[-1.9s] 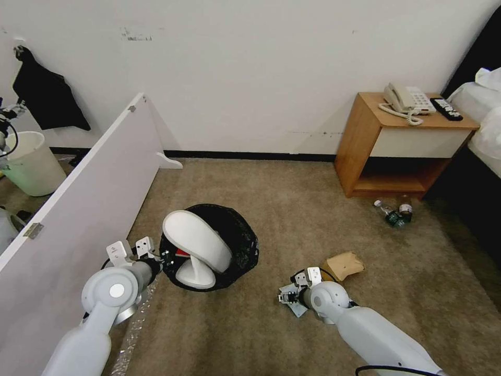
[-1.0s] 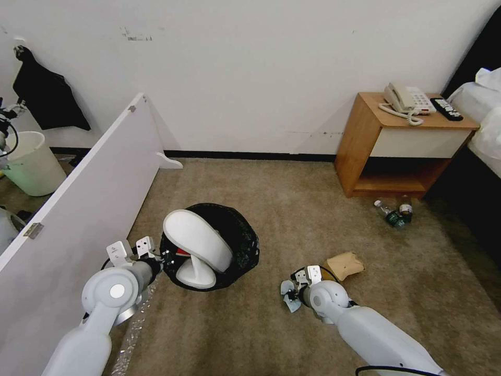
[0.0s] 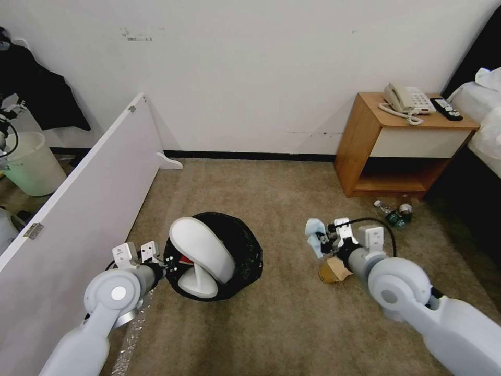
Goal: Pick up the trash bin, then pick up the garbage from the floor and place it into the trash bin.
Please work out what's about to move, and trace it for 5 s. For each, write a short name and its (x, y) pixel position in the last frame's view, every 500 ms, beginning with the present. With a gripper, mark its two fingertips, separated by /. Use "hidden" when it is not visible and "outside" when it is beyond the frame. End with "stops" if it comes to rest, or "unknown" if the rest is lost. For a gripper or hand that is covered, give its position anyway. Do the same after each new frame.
trash bin with black liner: (213, 256) (228, 262) (247, 267) (259, 263) (256, 260) (258, 257) (259, 258) (255, 259) (247, 260) (240, 261) (236, 260)
light blue face mask: (315, 237) (312, 207) (292, 204) (270, 225) (256, 243) (250, 250) (250, 249) (246, 250) (240, 252) (233, 254) (232, 256)
robot's left gripper: (177, 261)/(177, 261) (192, 268)/(192, 268) (211, 273)/(211, 273) (222, 267)/(222, 267) (217, 264)/(217, 264) (219, 261)/(219, 261) (220, 262)/(220, 262) (218, 263)/(218, 263) (211, 267)/(212, 267) (199, 269)/(199, 269) (196, 267)/(196, 267)
robot's right gripper: (318, 232)/(317, 232) (312, 196)/(311, 196) (291, 197)/(291, 197) (267, 221)/(267, 221) (254, 240)/(253, 240) (250, 243)/(246, 247) (261, 239)/(242, 257) (266, 235)/(243, 256) (271, 227)/(247, 248) (277, 218)/(252, 239) (301, 206)/(276, 222)

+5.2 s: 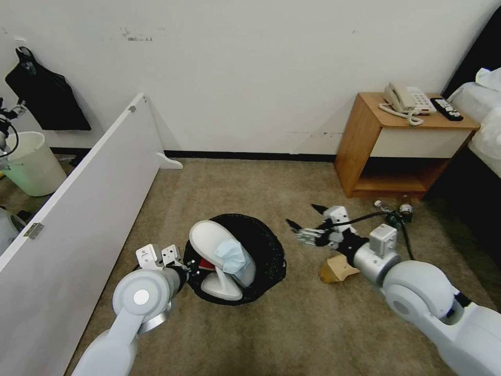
light blue face mask: (232, 256) (244, 263) (246, 266) (247, 268) (248, 271) (247, 272) (244, 272) stops
brown paper bag: (341, 267) (341, 267) (341, 267) (341, 267) (341, 267) (341, 267) (341, 267) (342, 268) (342, 273) (345, 280) (348, 286)
robot's right gripper: (325, 210)/(298, 223) (370, 235)/(339, 246) (388, 237)/(354, 242) (426, 231)/(385, 235) (437, 225)/(393, 229) (438, 233)/(393, 236) (438, 236)/(392, 239) (436, 237)/(392, 240) stops

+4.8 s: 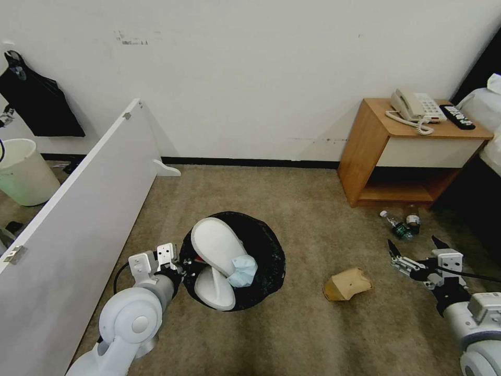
brown paper bag: (347, 284) (349, 290) (352, 301) (357, 321) (359, 328) stops
robot's right gripper: (434, 239)/(390, 242) (433, 240)/(390, 243) (432, 240)/(389, 243) (430, 242)/(388, 244) (428, 247)/(386, 248) (413, 282)/(375, 272) (386, 292)/(357, 271) (385, 308)/(360, 280) (395, 316)/(371, 286) (389, 330)/(368, 298) (386, 338)/(366, 305)

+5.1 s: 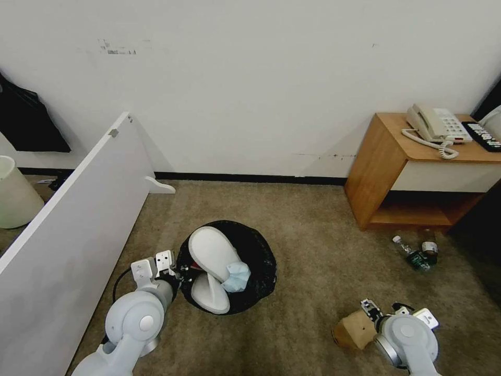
trash bin with black liner: (226, 267) (224, 268) (222, 267) (220, 265) (220, 264) (222, 265) (222, 266) (237, 272) (252, 279) (277, 284) (295, 274)
light blue face mask: (236, 277) (234, 277) (231, 276) (230, 274) (230, 273) (232, 274) (233, 275) (246, 283) (260, 291) (284, 298) (302, 289)
brown paper bag: (358, 329) (355, 324) (351, 319) (348, 314) (349, 314) (348, 310) (355, 306) (370, 266) (385, 226) (376, 194) (334, 196)
robot's left gripper: (187, 265)/(187, 265) (185, 266)/(185, 266) (183, 265)/(183, 265) (182, 264)/(182, 264) (182, 263)/(182, 263) (183, 264)/(183, 264) (184, 264)/(184, 264) (190, 264)/(190, 264) (205, 271)/(205, 271) (239, 280)/(240, 280) (255, 268)/(255, 268)
robot's right gripper: (385, 338)/(365, 306) (379, 343)/(359, 312) (367, 338)/(348, 309) (356, 333)/(337, 304) (347, 319)/(338, 306) (345, 309)/(345, 309) (355, 304)/(355, 304) (389, 277)/(389, 277) (409, 233)/(409, 233) (371, 203)/(371, 203) (337, 211)/(337, 211)

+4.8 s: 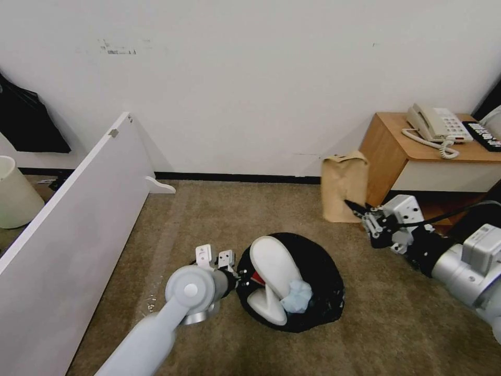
trash bin with black liner: (290, 282) (303, 263) (306, 264) (310, 265) (313, 266) (318, 268) (328, 267) (324, 265) (314, 261) (310, 261) (301, 262)
light blue face mask: (297, 297) (310, 277) (314, 279) (317, 281) (320, 284) (322, 289) (326, 292) (326, 291) (317, 286) (313, 286) (305, 287)
brown paper bag: (345, 188) (316, 208) (313, 221) (311, 235) (309, 247) (309, 253) (310, 258) (305, 257) (302, 262) (300, 264) (292, 266)
robot's left gripper: (249, 276)/(249, 276) (260, 263)/(261, 263) (263, 264)/(263, 264) (267, 265)/(267, 265) (267, 268)/(267, 268) (273, 266)/(273, 266) (279, 265)/(279, 265) (274, 263)/(274, 263) (266, 263)/(266, 263) (264, 264)/(264, 264) (260, 266)/(260, 266)
robot's right gripper: (347, 202)/(347, 203) (326, 227)/(326, 227) (318, 248)/(318, 249) (319, 255)/(319, 255) (322, 258)/(322, 258) (319, 264)/(319, 264) (315, 270)/(315, 271) (315, 261)/(313, 270) (315, 242)/(309, 273) (318, 232)/(308, 273) (316, 220)/(303, 261)

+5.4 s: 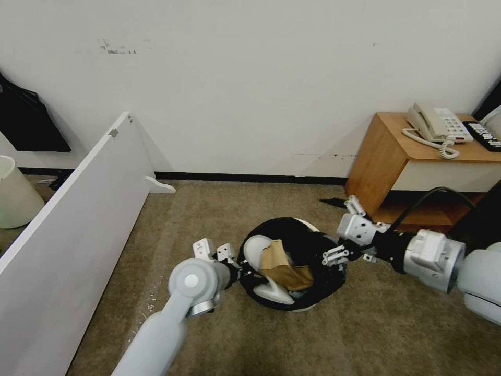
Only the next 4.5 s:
trash bin with black liner: (292, 264) (285, 266) (280, 268) (276, 266) (272, 262) (269, 261) stops
light blue face mask: (297, 288) (292, 290) (287, 292) (283, 288) (278, 284) (274, 283) stops
brown paper bag: (284, 268) (278, 270) (272, 272) (268, 269) (265, 266) stops
robot's left gripper: (250, 269)/(250, 269) (231, 270)/(231, 270) (235, 271)/(235, 271) (230, 266)/(230, 266) (226, 261)/(226, 261) (222, 258)/(222, 258) stops
robot's right gripper: (324, 201)/(305, 243) (401, 180)/(361, 213) (472, 202)/(409, 223) outside/(436, 236) outside/(437, 235) outside/(433, 237) (499, 231)/(429, 238) stops

